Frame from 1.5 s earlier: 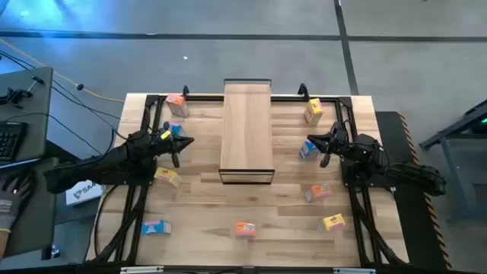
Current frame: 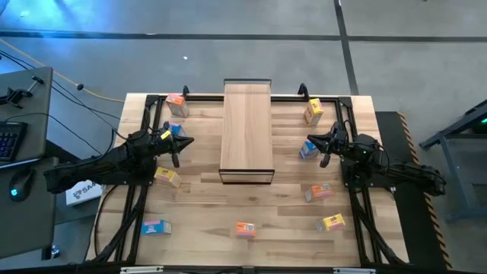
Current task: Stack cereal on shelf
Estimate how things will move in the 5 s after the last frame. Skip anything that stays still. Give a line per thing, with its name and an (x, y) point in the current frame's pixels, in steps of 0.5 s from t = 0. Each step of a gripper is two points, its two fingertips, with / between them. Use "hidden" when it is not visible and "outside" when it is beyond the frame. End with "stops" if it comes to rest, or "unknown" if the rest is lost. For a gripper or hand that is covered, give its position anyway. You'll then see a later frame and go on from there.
blue cereal box: (174, 132) (174, 132) (174, 132) (174, 132) (174, 132) (174, 132) (174, 132) (174, 133) (175, 130) (187, 121) (207, 106)
robot's left gripper: (194, 140)/(194, 140) (194, 138)/(194, 138) (188, 124)/(188, 124) (208, 111)/(209, 111) (188, 100)/(189, 102) (175, 116)/(177, 126) (173, 122)/(173, 134) (173, 124)/(173, 136) (171, 128)/(171, 135) (186, 106)/(190, 111) (209, 87)/(214, 89)

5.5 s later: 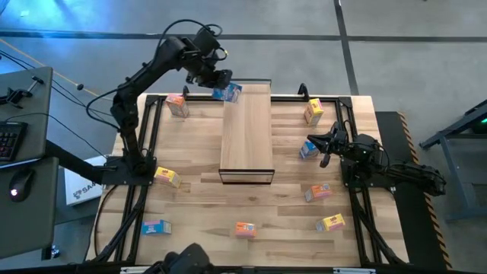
robot's left gripper: (217, 88)/(223, 88) (215, 89)/(223, 89) (215, 87)/(226, 88) (215, 89)/(220, 95) (220, 113)/(220, 113) (234, 107)/(234, 107) (239, 102)/(239, 102) (239, 99)/(239, 99) (239, 95)/(239, 95) (243, 95)/(243, 95) (232, 104)/(232, 104)

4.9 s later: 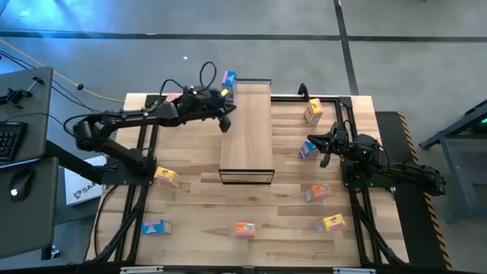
robot's left gripper: (234, 106)/(234, 106) (234, 96)/(234, 96) (238, 103)/(238, 103) (229, 95)/(229, 95) (228, 97)/(228, 97) (226, 113)/(226, 113) (220, 120)/(220, 120) stops
robot's right gripper: (307, 137)/(307, 137) (307, 137)/(307, 137) (310, 135)/(310, 135) (312, 134)/(312, 133) (313, 130)/(313, 128) (309, 136)/(313, 128) (316, 146)/(327, 141) (323, 149)/(324, 148) (320, 146)/(322, 145) (318, 140)/(320, 140) (324, 148)/(326, 147)

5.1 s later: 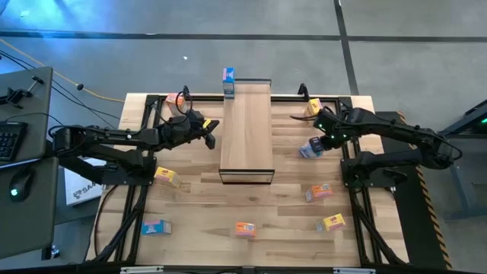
blue cereal box: (311, 148) (307, 143) (307, 145) (307, 142) stops
robot's left gripper: (220, 122)/(220, 122) (220, 122)/(220, 122) (219, 122)/(219, 122) (219, 122)/(219, 122) (219, 122)/(219, 122) (222, 124)/(222, 124) (222, 121)/(222, 121) (198, 105)/(198, 107) (189, 105)/(190, 108) (186, 107)/(187, 110) (184, 107)/(185, 110)
robot's right gripper: (324, 147)/(326, 147) (317, 143)/(320, 142) (322, 146)/(323, 146) (315, 140)/(315, 140) (314, 136)/(315, 136) (314, 132)/(315, 131) (314, 135)/(321, 134) (303, 136)/(318, 138) (301, 134)/(316, 137) (302, 130)/(316, 132) (300, 133)/(314, 135)

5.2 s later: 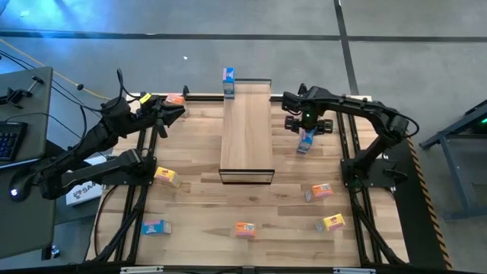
blue cereal box: (306, 140) (304, 141) (296, 124) (263, 100) (255, 100) (253, 102) (250, 98) (248, 95) stops
robot's right gripper: (300, 134)/(313, 135) (301, 136)/(309, 137) (296, 121)/(305, 123) (264, 87)/(272, 90) (258, 97)/(266, 98) (253, 97)/(263, 98) (247, 88)/(258, 88) (266, 99)/(267, 99) (262, 99)/(262, 99) (257, 104)/(257, 104) (255, 96)/(255, 96)

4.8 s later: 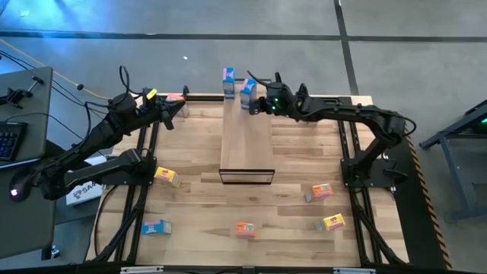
blue cereal box: (248, 94) (247, 93) (248, 94) (248, 94) (247, 88) (246, 84) stops
robot's left gripper: (185, 102)/(185, 102) (186, 102)/(186, 102) (186, 102)/(186, 102) (188, 102)/(188, 102) (189, 102)/(189, 102) (189, 103)/(189, 103) (190, 103)/(190, 103) (190, 103)/(190, 103) (190, 103)/(190, 103) (191, 104)/(191, 104) (196, 111)/(196, 111)
robot's right gripper: (254, 101)/(254, 101) (253, 93)/(254, 93) (259, 99)/(259, 99) (252, 106)/(252, 106) (247, 95)/(248, 95) (259, 91)/(259, 91) (252, 90)/(252, 90) (249, 91)/(250, 90) (249, 89)/(249, 89) (260, 87)/(261, 86) (289, 113)/(289, 113)

